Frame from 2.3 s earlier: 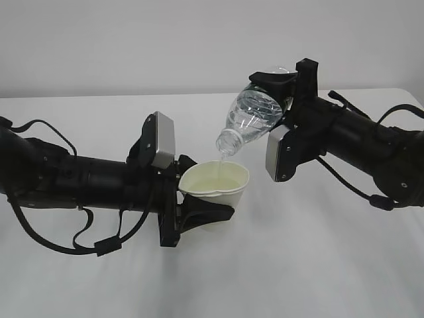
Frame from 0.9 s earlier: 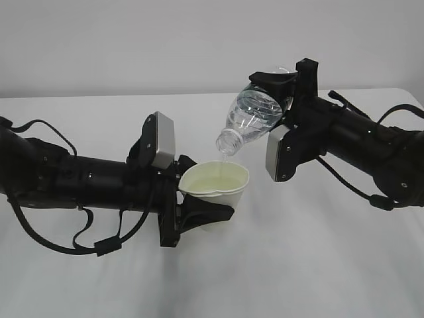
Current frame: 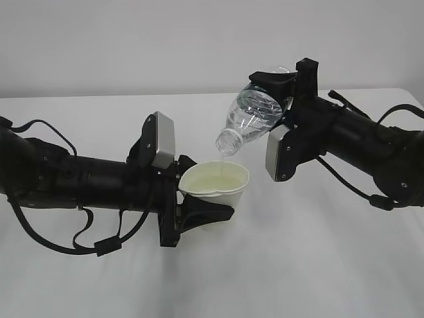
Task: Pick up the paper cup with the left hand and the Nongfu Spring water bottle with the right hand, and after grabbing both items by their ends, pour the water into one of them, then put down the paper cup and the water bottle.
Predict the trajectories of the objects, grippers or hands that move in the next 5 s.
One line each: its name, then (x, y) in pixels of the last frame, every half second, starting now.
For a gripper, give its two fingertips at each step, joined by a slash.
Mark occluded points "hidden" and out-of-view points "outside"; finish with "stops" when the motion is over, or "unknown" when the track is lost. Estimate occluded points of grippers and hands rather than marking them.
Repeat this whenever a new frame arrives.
clear plastic water bottle: (258, 109) (258, 109) (258, 109) (258, 109) (258, 109) (258, 109) (257, 108) (256, 108) (259, 103) (266, 94) (277, 83)
robot's right gripper: (254, 101)/(256, 77) (254, 100)/(256, 77) (254, 100)/(256, 77) (254, 100)/(256, 77) (254, 100)/(255, 77) (254, 100)/(255, 77) (254, 100)/(255, 77) (254, 100)/(256, 77) (250, 100)/(254, 75) (256, 94)/(266, 69) (262, 89)/(277, 65)

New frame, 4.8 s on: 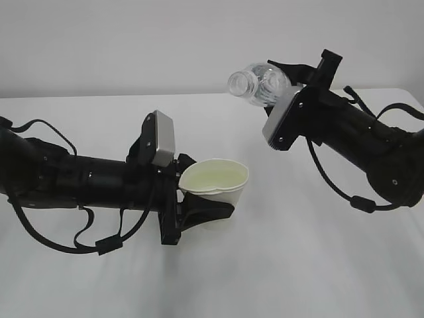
white paper cup: (213, 191) (213, 191) (213, 191) (213, 191) (213, 191) (213, 190) (213, 185) (212, 179) (212, 173) (206, 159) (192, 145)
clear plastic water bottle: (272, 87) (282, 79) (295, 77) (309, 71) (322, 71) (326, 82) (327, 90) (328, 96) (329, 103) stops
robot's left gripper: (224, 184)/(230, 207) (224, 184)/(230, 207) (224, 184)/(230, 207) (224, 184)/(230, 207) (224, 184)/(230, 207) (224, 184)/(230, 207) (224, 183)/(230, 207) (224, 183)/(230, 206) (221, 167)/(230, 187) (213, 152)/(225, 168) (196, 139)/(211, 151)
robot's right gripper: (260, 91)/(272, 66) (267, 85)/(284, 63) (277, 86)/(297, 67) (289, 81)/(312, 66) (299, 82)/(323, 72) (302, 98)/(326, 90) (304, 110)/(328, 105) (303, 121)/(326, 116) stops

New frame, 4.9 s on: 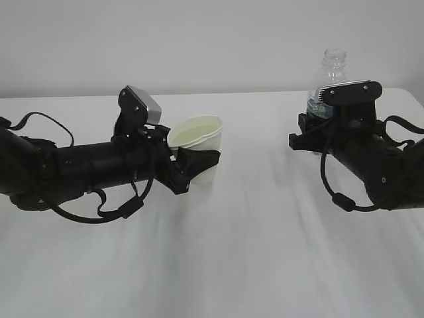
white paper cup: (197, 148) (166, 132) (142, 125) (118, 114) (98, 108) (80, 103) (79, 116) (82, 125) (83, 132) stops
robot's left gripper: (201, 142)/(215, 154) (170, 127)/(185, 136) (146, 122)/(162, 131) (120, 112)/(137, 119) (98, 106)/(116, 111) (80, 102)/(98, 105) (77, 114)/(96, 116) (82, 123)/(100, 126) (82, 129)/(100, 131) (82, 129)/(100, 132) (83, 135)/(101, 137)

